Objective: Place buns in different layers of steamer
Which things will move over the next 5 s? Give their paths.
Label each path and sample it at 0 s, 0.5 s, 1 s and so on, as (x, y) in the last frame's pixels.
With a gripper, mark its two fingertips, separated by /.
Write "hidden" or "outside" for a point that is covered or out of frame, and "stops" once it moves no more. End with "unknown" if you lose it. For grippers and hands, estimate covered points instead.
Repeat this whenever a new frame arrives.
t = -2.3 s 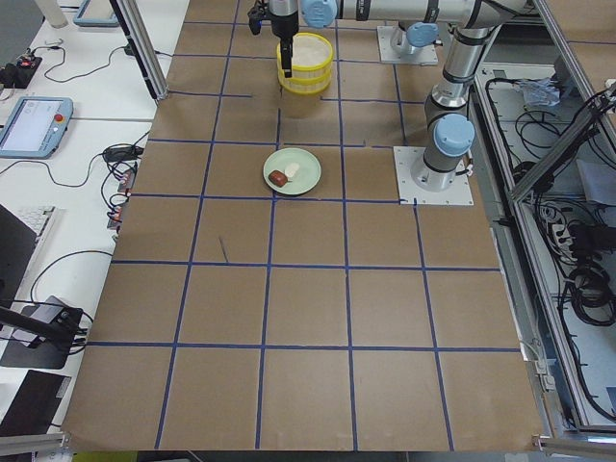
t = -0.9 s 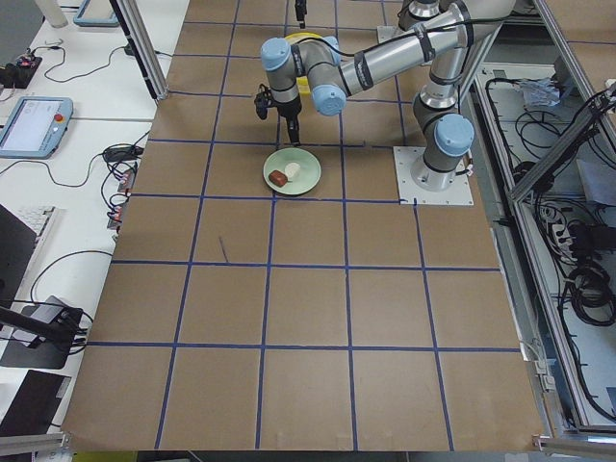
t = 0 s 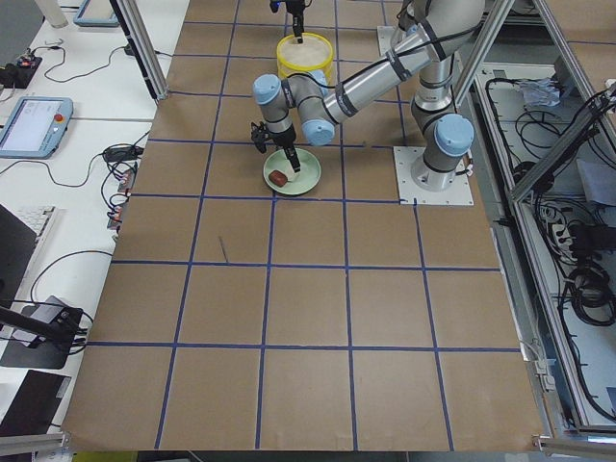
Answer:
white bun: (292, 170) (292, 170) (292, 170) (291, 168) (287, 144) (284, 120) (284, 97) (296, 77) (301, 71) hidden hidden
yellow steamer layer: (305, 56) (304, 51) (302, 47) (301, 42) (303, 28) (304, 14) (305, 4) (305, 4) (305, 4) (302, 15) (299, 28)
robot's left gripper: (298, 170)/(291, 155) (299, 173)/(291, 158) (300, 173)/(292, 160) (300, 175)/(292, 163) (296, 170)/(294, 167) (287, 148)/(286, 146) (290, 87)/(289, 85) (307, 66)/(306, 63) (303, 72)/(299, 55) (282, 109)/(277, 93) (270, 149)/(272, 133)
robot's right gripper: (301, 45)/(303, 34) (304, 42)/(304, 41) (305, 38)/(305, 37) (303, 24)/(303, 23) (302, 7)/(302, 5) outside outside outside outside outside (304, 13)/(304, 12)

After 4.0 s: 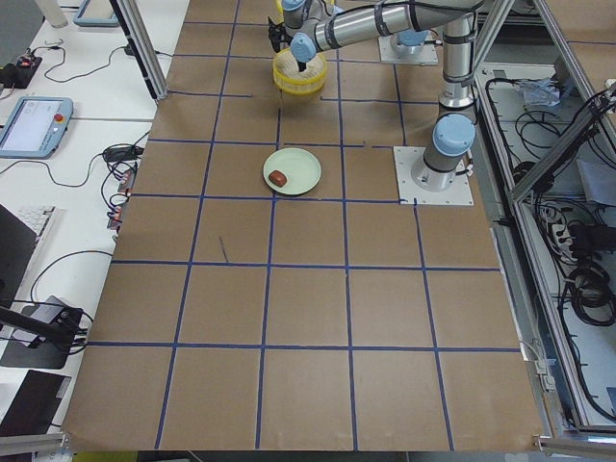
brown bun: (277, 178) (277, 178) (277, 178) (277, 178) (277, 178) (277, 177) (277, 173) (278, 169) (278, 163) (276, 154) (273, 146)
yellow steamer layer: (305, 4) (302, 16) (299, 29) (297, 40) (297, 45) (298, 49) (298, 50) (299, 52) stops
robot's left gripper: (302, 73)/(297, 56) (281, 111)/(276, 96) (270, 152)/(272, 135) (275, 173)/(279, 157) (281, 182)/(285, 167) (283, 180)/(285, 171) (282, 174)/(283, 171) (283, 167)/(284, 165) (283, 165)/(283, 163) (283, 165)/(283, 163) (279, 155)/(279, 153)
robot's right gripper: outside outside (304, 14)/(304, 13) (302, 26)/(303, 24) (303, 33)/(303, 31) (304, 36)/(304, 34) (304, 38)/(304, 36) (304, 39)/(304, 38) stops

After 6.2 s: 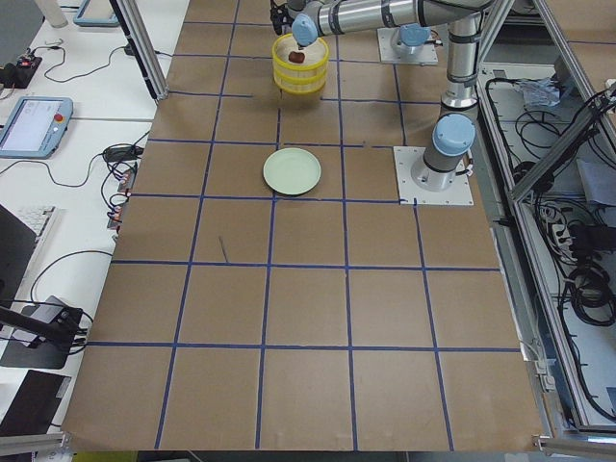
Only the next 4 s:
brown bun: (296, 57) (302, 46) (304, 41) stops
robot's left gripper: (300, 51)/(299, 48) (305, 57)/(301, 45) (298, 58)/(294, 41) (290, 63)/(291, 46) (286, 74)/(290, 57) stops
robot's right gripper: (296, 6)/outside outside outside outside outside stops

